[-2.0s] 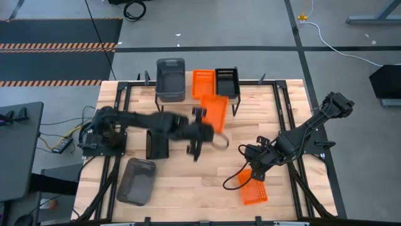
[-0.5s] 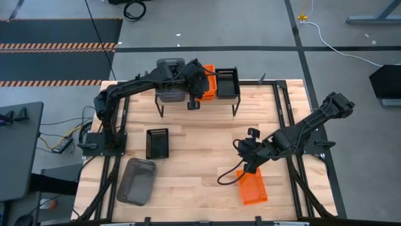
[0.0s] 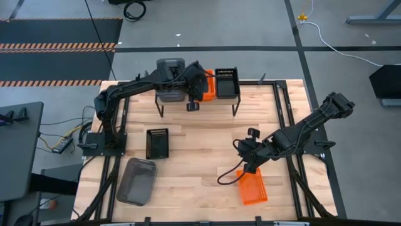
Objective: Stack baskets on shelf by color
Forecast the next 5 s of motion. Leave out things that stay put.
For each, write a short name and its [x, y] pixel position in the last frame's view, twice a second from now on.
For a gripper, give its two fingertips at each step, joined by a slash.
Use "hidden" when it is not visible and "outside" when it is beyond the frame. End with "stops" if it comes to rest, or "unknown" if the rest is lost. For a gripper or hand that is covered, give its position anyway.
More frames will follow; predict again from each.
black perforated basket: [157, 144] [157, 144] [157, 144] [157, 144] [157, 144] [157, 144] [171, 137] [195, 126] [208, 109] [218, 91] [229, 73]
robot's left gripper: [202, 92]/[202, 96] [203, 90]/[203, 95] [183, 125]/[183, 131] [171, 150]/[170, 156] [163, 154]/[163, 160] [162, 154]/[162, 160] [171, 158]/[171, 159] [194, 142]/[194, 143] [213, 117]/[213, 118] [226, 93]/[226, 94] [228, 87]/[228, 88]
robot's right gripper: [239, 155]/[239, 149] [239, 155]/[239, 149] [239, 157]/[240, 150] [239, 166]/[239, 159] [240, 172]/[241, 165] [240, 173]/[241, 167] [240, 173]/[241, 167] [240, 173]/[240, 167] [240, 173]/[240, 166] [239, 171]/[239, 164] [235, 172]/[236, 166]

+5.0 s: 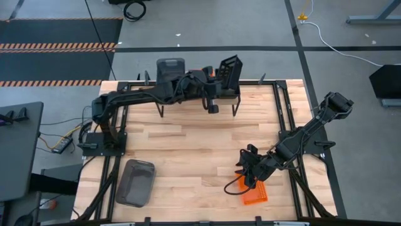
black perforated basket: [229, 73] [227, 71] [227, 79] [227, 82] stops
orange perforated basket: [252, 186] [252, 186] [252, 186] [252, 186] [252, 186] [252, 186] [250, 178] [247, 159] stops
robot's left gripper: [228, 87]/[228, 88] [229, 85]/[229, 86] [227, 84]/[228, 86] [226, 82]/[228, 87] [224, 99]/[224, 104] [219, 102]/[219, 107] [199, 98]/[199, 103] [193, 101]/[194, 106] [184, 104]/[184, 108] [180, 110]/[181, 114] [179, 112]/[179, 116]
robot's right gripper: [235, 172]/[236, 166] [234, 173]/[235, 167] [234, 173]/[235, 167] [234, 173]/[234, 167] [242, 186]/[242, 180] [253, 197]/[253, 191] [246, 171]/[247, 165] [241, 161]/[242, 155] [257, 179]/[257, 173] [255, 177]/[255, 168] [257, 174]/[258, 166]

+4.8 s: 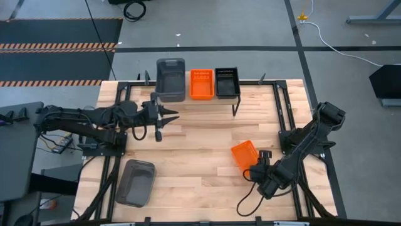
orange perforated basket: [247, 158] [251, 158] [241, 156] [215, 121] [203, 88] [202, 77] [202, 81] stops
robot's left gripper: [179, 112]/[179, 116] [179, 112]/[179, 116] [178, 120]/[178, 124] [176, 121]/[176, 125] [169, 124]/[169, 128] [168, 126]/[168, 130] [168, 126]/[168, 130] [168, 126]/[168, 130] [168, 126]/[168, 130] [169, 129]/[169, 132] [169, 156]/[168, 161]
robot's right gripper: [257, 176]/[257, 166] [256, 172]/[256, 171] [245, 169]/[245, 169] [219, 146]/[219, 145] [204, 100]/[204, 99] [205, 93]/[205, 92] [205, 92]/[206, 89] [206, 95]/[207, 89] [206, 95]/[207, 90] [212, 115]/[213, 111] [229, 152]/[229, 147]

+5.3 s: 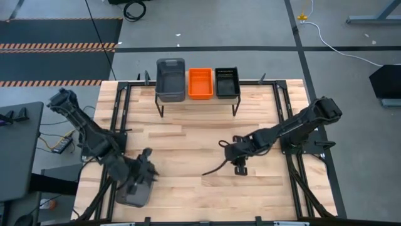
large gray basket: [135, 183] [135, 183] [135, 183] [136, 183] [138, 179] [145, 166] [157, 147] [180, 109] [176, 78] [173, 77] [171, 76]
robot's left gripper: [160, 175]/[158, 181] [142, 186]/[141, 191] [138, 209]/[138, 214] [132, 204]/[132, 211] [126, 192]/[126, 203] [138, 184]/[138, 185] [148, 168]/[148, 168] [170, 135]/[170, 135] [170, 101]/[170, 101] [162, 85]/[162, 85] [162, 88]/[162, 90]
robot's right gripper: [231, 163]/[231, 159] [229, 170]/[229, 165] [230, 173]/[230, 168] [232, 175]/[232, 171] [231, 177]/[231, 172] [229, 176]/[229, 172] [227, 175]/[227, 170] [226, 176]/[226, 171] [227, 176]/[226, 171] [226, 171]/[225, 167] [226, 172]/[226, 167]

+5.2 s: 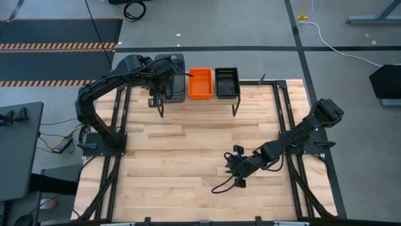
robot's left gripper: [161, 86]/[162, 90] [166, 84]/[166, 89] [177, 93]/[177, 96] [166, 116]/[166, 116] [154, 125]/[154, 125] [154, 130]/[154, 130] [154, 136]/[154, 136] stops
robot's right gripper: [226, 172]/[226, 167] [225, 171]/[225, 166] [218, 159]/[218, 154] [223, 130]/[223, 130] [243, 128]/[243, 128] [247, 136]/[247, 136] [248, 130]/[248, 130] stops

